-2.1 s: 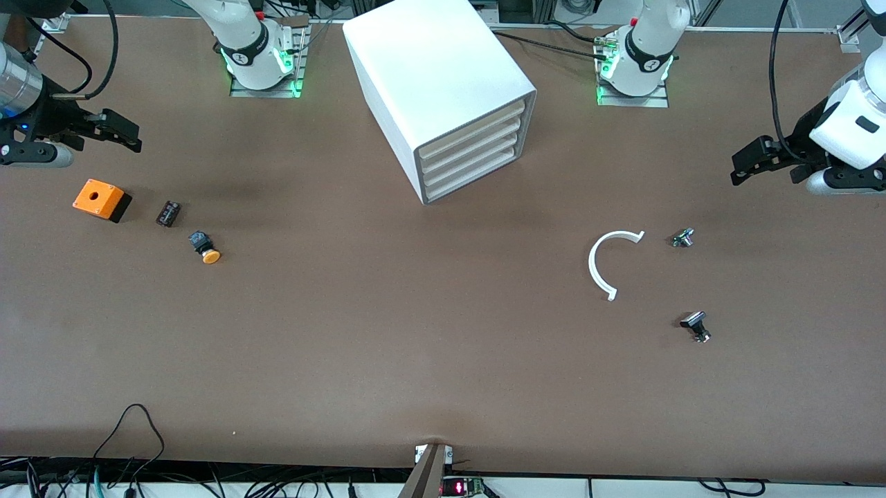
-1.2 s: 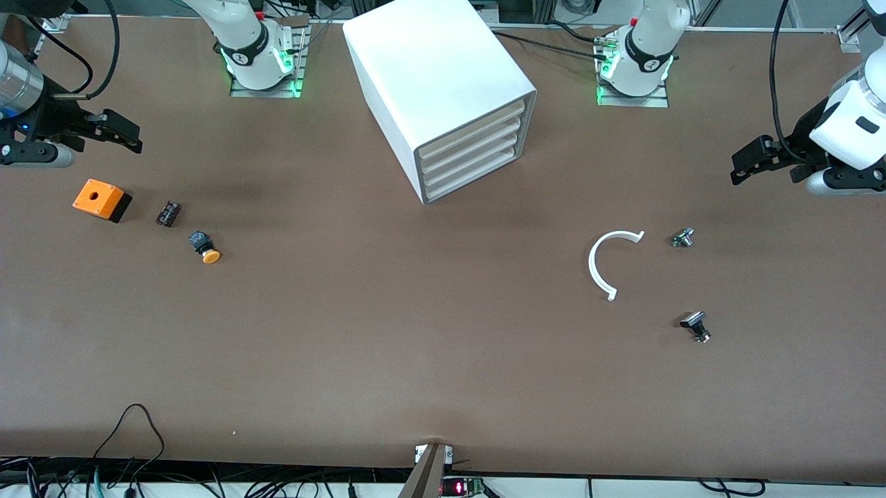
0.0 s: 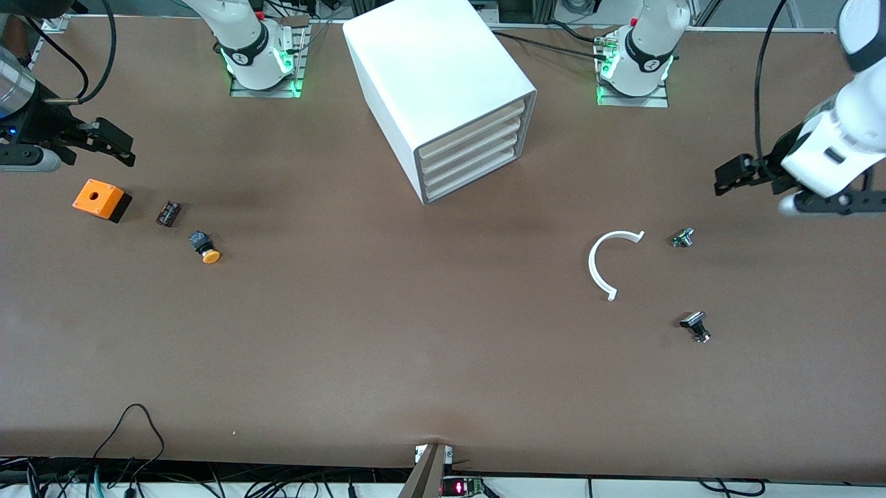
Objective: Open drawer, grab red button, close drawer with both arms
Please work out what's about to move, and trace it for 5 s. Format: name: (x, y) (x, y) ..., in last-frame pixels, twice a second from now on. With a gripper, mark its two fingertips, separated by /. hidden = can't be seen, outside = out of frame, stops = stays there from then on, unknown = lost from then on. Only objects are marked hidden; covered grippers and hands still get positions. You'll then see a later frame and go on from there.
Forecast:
white drawer: (450, 116) (450, 116) (450, 116) (450, 116) (450, 116) (450, 116) (459, 129) (475, 151) (488, 171) (493, 178) (493, 178)
robot's left gripper: (717, 191)/(770, 190) (675, 208)/(720, 208) (593, 208)/(625, 207) (525, 176)/(547, 179) (504, 144)/(520, 154) (481, 130)/(498, 142) (481, 130)/(486, 134) (499, 159)/(502, 161) (526, 201)/(530, 204) (537, 221)/(554, 230) (590, 239)/(620, 261)
robot's right gripper: (76, 161)/(130, 162) (77, 159)/(131, 161) (76, 157)/(128, 161) (77, 157)/(130, 161) (68, 170)/(121, 176) (130, 200)/(183, 199) (156, 227)/(207, 223) (168, 236)/(219, 231) (165, 249)/(207, 223) (193, 262)/(218, 217) (263, 251)/(277, 204)

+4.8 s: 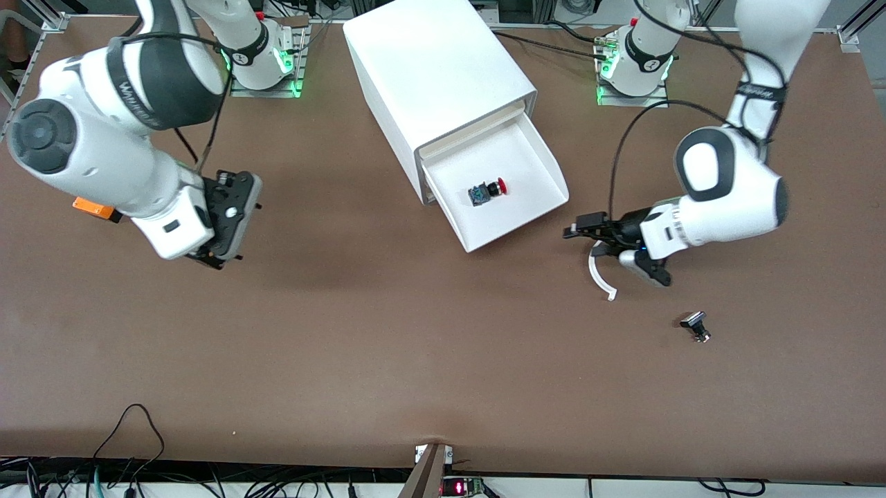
red push button: (486, 191) (486, 191) (486, 191) (486, 191) (486, 191) (486, 191) (488, 191) (482, 196) (429, 223) (351, 264) (311, 275)
robot's left gripper: (562, 235)/(586, 251) (653, 215)/(693, 242) (737, 172)/(795, 191) (737, 179)/(794, 196) (743, 181)/(800, 197) (744, 181)/(800, 197) (743, 181)/(800, 197) (743, 181)/(800, 197) (743, 181)/(800, 197) (742, 181)/(798, 197) (736, 180)/(791, 197)
robot's right gripper: (236, 256)/(254, 210) (339, 234)/(342, 188) (418, 214)/(411, 171) (462, 205)/(450, 165) (475, 204)/(463, 167) (480, 208)/(468, 173) (484, 210)/(474, 180) (474, 214)/(470, 199) (427, 229)/(429, 210) (323, 278)/(334, 258) (285, 288)/(298, 271)

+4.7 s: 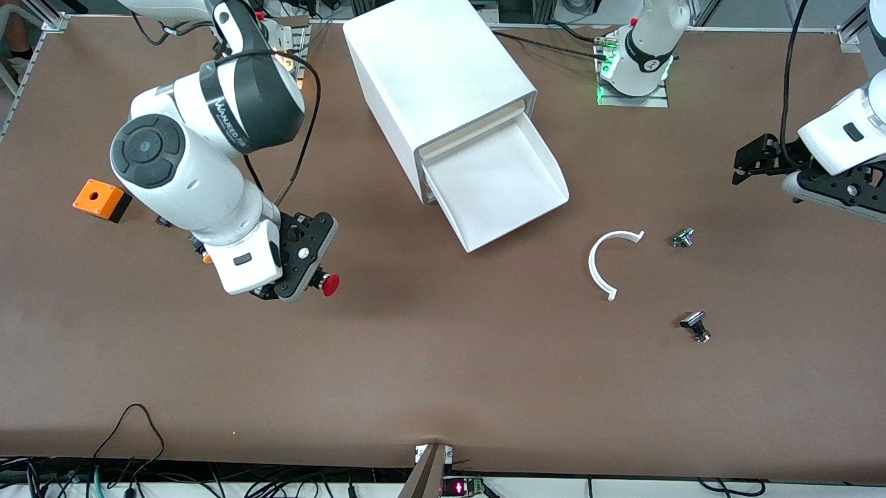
red push button: (320, 279) (305, 272) (291, 265) (277, 257) (267, 250) stops
robot's left gripper: (736, 180)/(792, 197) (736, 181)/(791, 196) (736, 181)/(792, 196) (733, 181)/(788, 196) (706, 182)/(761, 193) (621, 210)/(671, 214) (561, 243)/(604, 240) (522, 255)/(556, 239) (518, 262)/(549, 243) (505, 251)/(536, 233) (498, 240)/(530, 224)
robot's right gripper: (301, 286)/(313, 266) (284, 285)/(298, 270) (284, 272)/(299, 262) (266, 249)/(280, 240) (256, 242)/(271, 235) (257, 248)/(279, 238) (237, 264)/(273, 245) (230, 258)/(267, 237) (220, 244)/(262, 225) (149, 242)/(201, 226) (90, 217)/(146, 207)

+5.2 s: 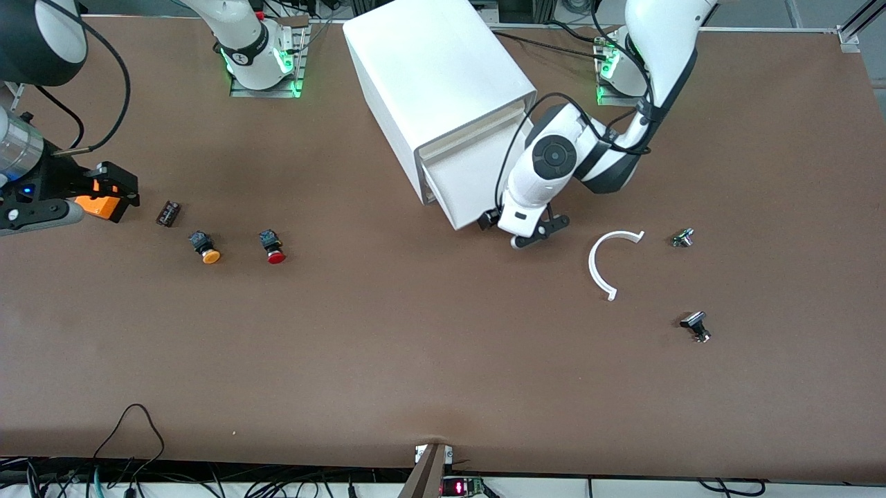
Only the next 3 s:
white drawer: (480, 159) (456, 125) (450, 116) stops
robot's left gripper: (487, 225)/(519, 210) (465, 186)/(497, 171) (458, 170)/(490, 156) (503, 212)/(537, 200) (595, 224)/(635, 223) (678, 195)/(728, 200) (699, 189)/(751, 192)
robot's right gripper: (79, 211)/(135, 202) (75, 209)/(130, 203) (75, 196)/(129, 198) (66, 202)/(120, 201) (63, 201)/(118, 201) stops

